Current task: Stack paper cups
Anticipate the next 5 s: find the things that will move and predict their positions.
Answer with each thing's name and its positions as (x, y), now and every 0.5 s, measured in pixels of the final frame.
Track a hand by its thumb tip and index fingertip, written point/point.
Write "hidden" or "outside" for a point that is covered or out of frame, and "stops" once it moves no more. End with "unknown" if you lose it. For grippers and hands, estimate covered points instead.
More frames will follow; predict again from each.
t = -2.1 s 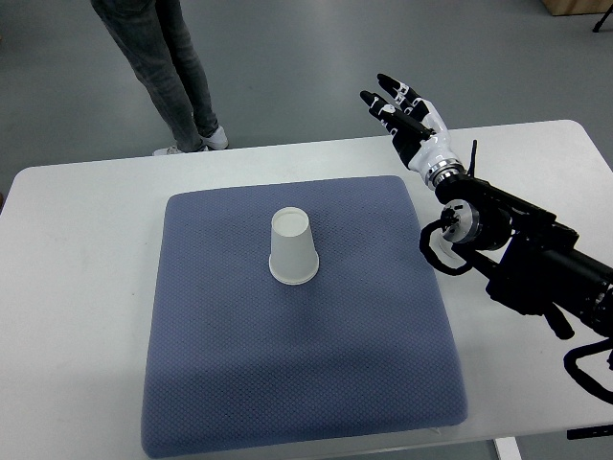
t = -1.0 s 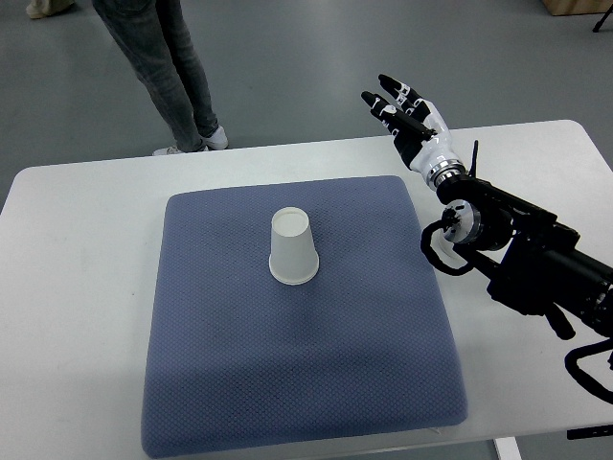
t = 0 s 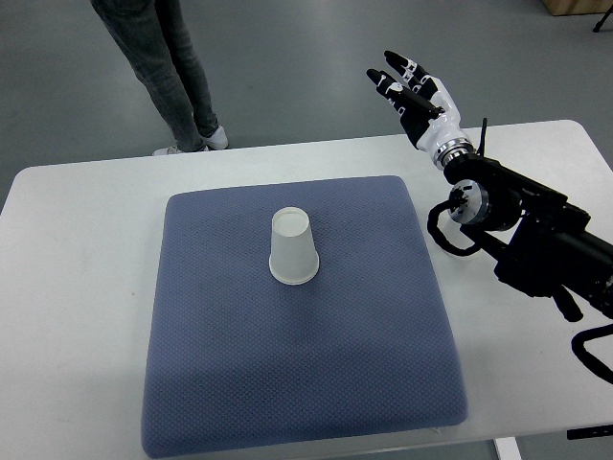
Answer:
white paper cup: (466, 227) (466, 227) (466, 227) (466, 227) (466, 227) (466, 227) (466, 227) (466, 227) (466, 227) (466, 229) (468, 201)
black and white robot hand: (390, 87)/(386, 53) (406, 101)/(393, 65) (422, 114)/(400, 76) (445, 142)/(416, 108) (479, 191)/(444, 170) (482, 221)/(448, 201) (484, 236)/(452, 215) (478, 244)/(448, 225) (469, 240)/(446, 226) (464, 236)/(446, 225) (465, 208)/(448, 196)

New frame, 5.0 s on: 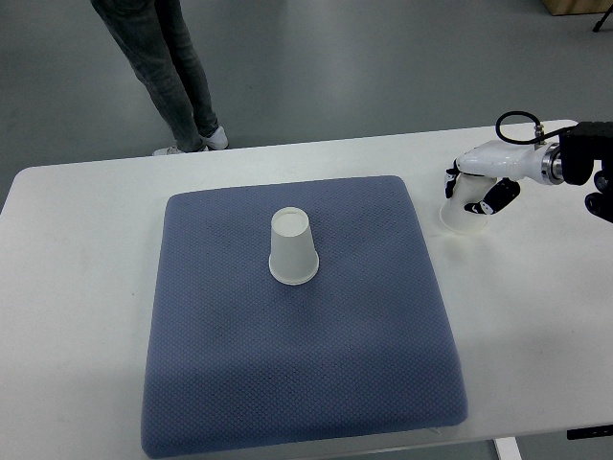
white paper cup: (468, 201) (437, 156) (360, 157) (308, 185) (299, 200) (296, 202) (292, 204) (292, 225) (292, 242) stops
black and white robot hand: (466, 208)/(448, 196) (437, 163)/(418, 153) (361, 161)/(337, 153) (308, 190)/(284, 184) (300, 206)/(276, 200) (300, 210)/(274, 201) (301, 215)/(272, 202) (300, 210)/(269, 197) (298, 186)/(265, 166) (288, 78)/(259, 29) outside

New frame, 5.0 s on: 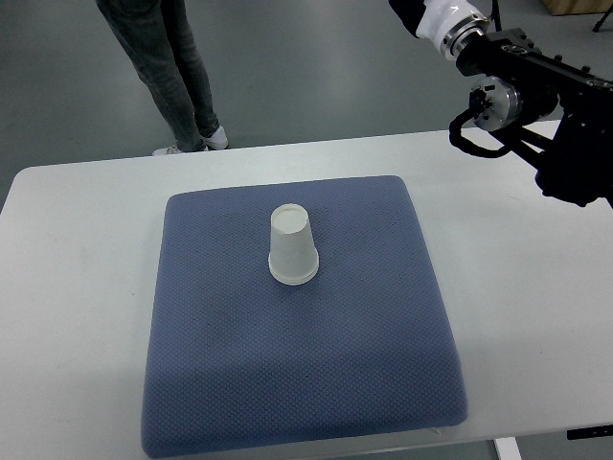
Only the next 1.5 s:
black and white robot hand: outside (390, 48)/(384, 17) (383, 93)/(372, 62) (391, 101)/(383, 70)

